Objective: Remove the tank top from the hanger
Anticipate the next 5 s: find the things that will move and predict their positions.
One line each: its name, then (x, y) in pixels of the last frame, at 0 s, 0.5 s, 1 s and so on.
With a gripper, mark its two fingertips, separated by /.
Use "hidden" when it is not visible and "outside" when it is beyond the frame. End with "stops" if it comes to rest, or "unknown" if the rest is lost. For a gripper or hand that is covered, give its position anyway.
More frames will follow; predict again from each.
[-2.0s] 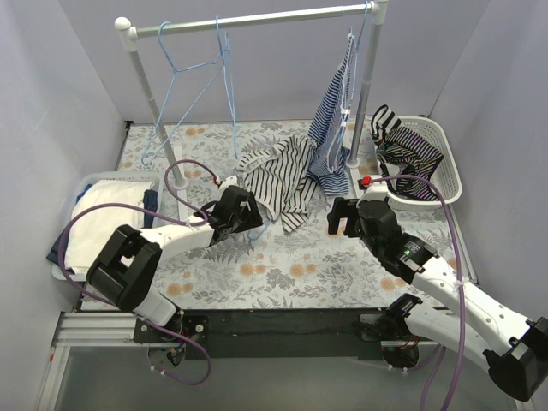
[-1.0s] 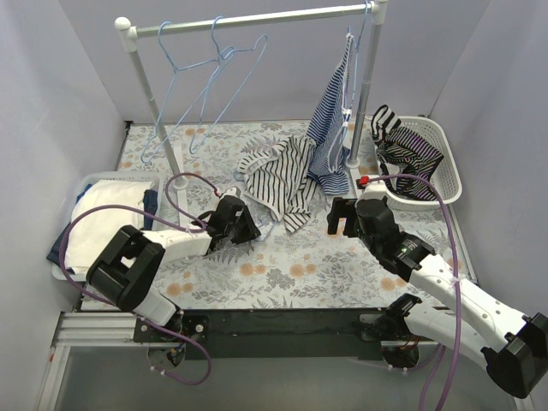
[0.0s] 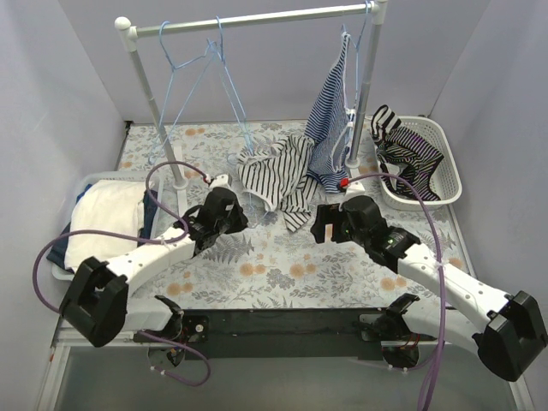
black and white striped tank top: (281, 177) (281, 177) (290, 181) (295, 184) (296, 184) (296, 184) (296, 184) (291, 184) (288, 190) stops
light blue wire hanger: (263, 186) (266, 181) (280, 197) (286, 205) (289, 204) (289, 205) (286, 204) (271, 193) (265, 199) (264, 196) (270, 192)
robot's left gripper: (244, 219)/(246, 219) (242, 216)/(244, 216) (264, 242)/(266, 242) (271, 251)/(273, 252) (263, 240)/(284, 243) (279, 238)/(297, 239) (285, 244)/(287, 244) (257, 233)/(259, 233) (243, 246)/(245, 246) (245, 240)/(247, 240) (251, 237)/(253, 238)
robot's right gripper: (312, 228)/(338, 224) (276, 221)/(298, 216) (265, 213)/(286, 208) (270, 209)/(271, 209) (274, 207)/(274, 207) (273, 208)/(273, 208) (272, 208)/(272, 208) (284, 204)/(299, 198) (293, 194)/(312, 189) (265, 207)/(279, 197) (267, 210)/(276, 204)

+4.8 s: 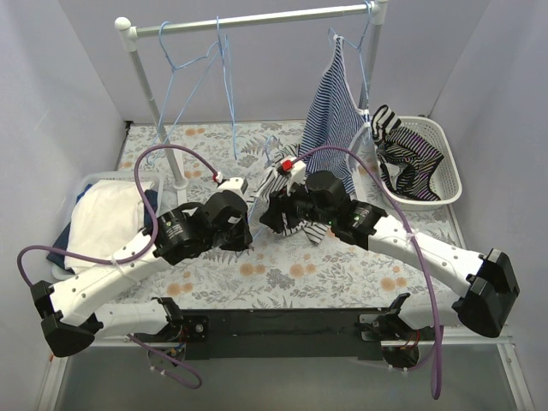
black and white striped tank top: (290, 194) (289, 194) (283, 197) (276, 192) (284, 205) (287, 210) (288, 208) (292, 203) (284, 205) (285, 208) (287, 210)
light blue wire hanger: (270, 193) (271, 192) (264, 181) (255, 167) (265, 184) (267, 192) (265, 193) (260, 195) (252, 181) (264, 191) (279, 213)
robot's left gripper: (249, 238)/(252, 238) (250, 236)/(252, 236) (246, 217)/(248, 216) (236, 205)/(238, 205) (242, 223)/(244, 223) (245, 230)/(246, 230) (242, 236)/(244, 236) (231, 239)/(233, 239) (229, 224)/(231, 224) (239, 225)/(241, 225) (254, 241)/(256, 241)
robot's right gripper: (260, 218)/(273, 207) (273, 199)/(273, 199) (271, 225)/(271, 225) (276, 245)/(286, 237) (292, 180)/(309, 175) (278, 184)/(293, 178) (299, 176)/(299, 176) (315, 166)/(315, 166) (289, 205)/(289, 205) (287, 203)/(300, 197) (273, 177)/(286, 169)

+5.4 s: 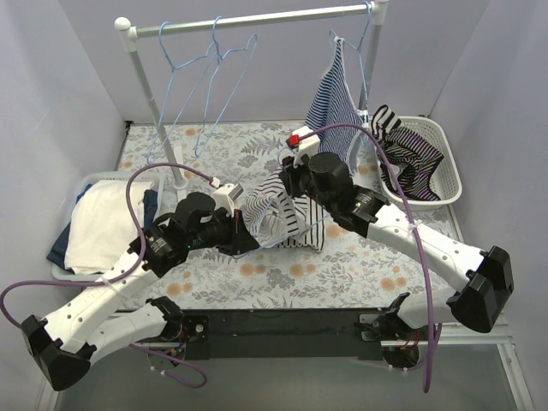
black and white striped tank top: (287, 211) (288, 211) (291, 213) (293, 213) (293, 213) (292, 215) (287, 218) (283, 222) (278, 228) stops
light blue wire hanger: (283, 214) (285, 215) (295, 223) (298, 225) (296, 225) (298, 223) (305, 221) (311, 218) stops
robot's left gripper: (258, 244)/(259, 245) (245, 237)/(267, 242) (238, 206)/(267, 211) (253, 217)/(276, 226) (274, 224)/(285, 227) (266, 226)/(268, 226) (233, 227)/(235, 226) (220, 215)/(250, 212) (227, 205)/(257, 205) (261, 214)/(283, 223) (275, 230)/(277, 232)
robot's right gripper: (279, 173)/(286, 170) (284, 171)/(284, 171) (300, 180)/(300, 180) (299, 182)/(299, 182) (296, 180)/(296, 180) (302, 178)/(302, 178) (319, 177)/(319, 177) (327, 174)/(327, 174) (343, 182)/(343, 182) (344, 179)/(344, 179) (336, 178)/(336, 178)

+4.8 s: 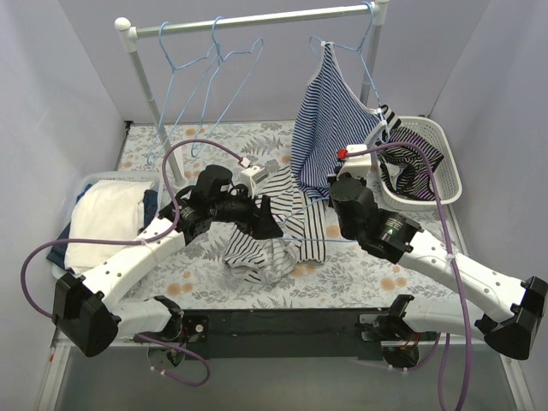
light blue wire hanger: (315, 220) (304, 221) (291, 223) (273, 158) (256, 92) (250, 66) (250, 73) (251, 81) (251, 86) (249, 86) (245, 86)
robot's left gripper: (271, 225)/(283, 233) (272, 237)/(273, 238) (248, 237)/(250, 238) (222, 201)/(224, 201) (229, 140)/(232, 140) (226, 120)/(229, 120) (232, 132)/(235, 132) (211, 149)/(246, 145) (196, 198)/(229, 192) (199, 215)/(231, 208) (200, 214)/(232, 206)
robot's right gripper: (338, 178)/(338, 178) (328, 182)/(330, 181) (330, 187)/(352, 185) (348, 187)/(370, 188) (335, 195)/(358, 195) (323, 205)/(346, 204) (320, 210)/(342, 208) (312, 224)/(341, 216) (302, 242)/(328, 229) (273, 244)/(296, 230) (257, 213)/(280, 205)

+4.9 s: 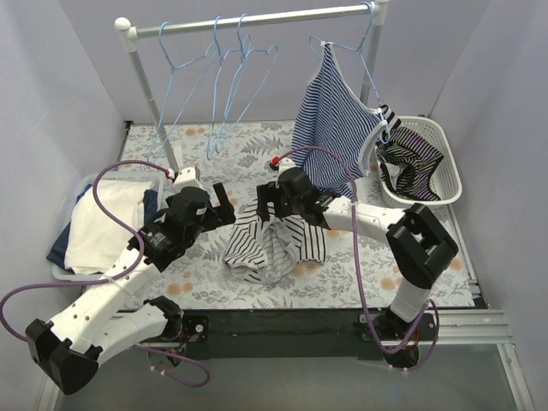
black and white striped tank top: (277, 229) (276, 231) (274, 235) (285, 221) (331, 234) (371, 238) (394, 222) (413, 200) (429, 180) (418, 171) (411, 160)
white laundry basket: (417, 163) (417, 163) (417, 163) (417, 163) (417, 163) (417, 163) (416, 160) (415, 157) (413, 153) (412, 145) (410, 140)
robot's left gripper: (200, 214)/(232, 207) (198, 210)/(230, 202) (199, 208)/(231, 200) (200, 207)/(232, 200) (206, 208)/(237, 203) (215, 209)/(246, 205) (220, 208)/(250, 205) stops
robot's right gripper: (257, 212)/(280, 204) (265, 223)/(288, 213) (274, 227)/(274, 227) (273, 210)/(274, 210) (347, 214)/(347, 214) (403, 221)/(403, 221) (433, 186)/(433, 186) (439, 166)/(439, 166) (449, 145)/(449, 145) (439, 125)/(439, 125) (425, 140)/(426, 141)

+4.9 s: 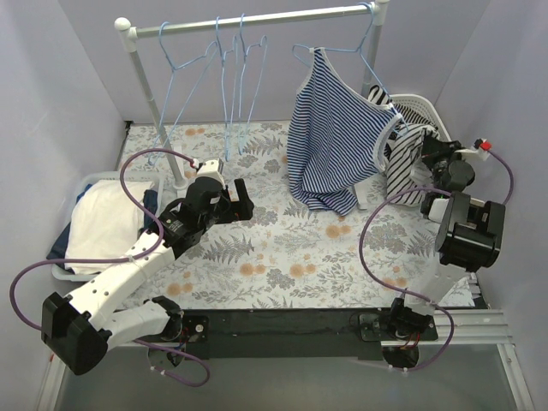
black and white striped tank top: (409, 164) (414, 150) (414, 154) (403, 165) (401, 209) (405, 212) (409, 210) stops
white laundry basket: (411, 140) (408, 140) (407, 140) (402, 148) (405, 183) (406, 194) stops
robot's left gripper: (222, 207)/(253, 204) (223, 208)/(254, 205) (226, 209)/(256, 206) (225, 207)/(255, 204) (224, 205)/(254, 202) (225, 205)/(254, 202) (228, 204)/(257, 201) (254, 216)/(283, 224) (311, 184)/(343, 196) (370, 145)/(407, 151) (375, 125)/(412, 126)
robot's right gripper: (429, 136)/(430, 137) (437, 114)/(439, 115) (420, 129)/(427, 132) (396, 161)/(406, 165) (396, 213)/(407, 217) (423, 185)/(425, 186) (426, 199)/(432, 204) (410, 194)/(437, 207) (396, 208)/(423, 218) (392, 214)/(419, 223) (389, 215)/(417, 224)

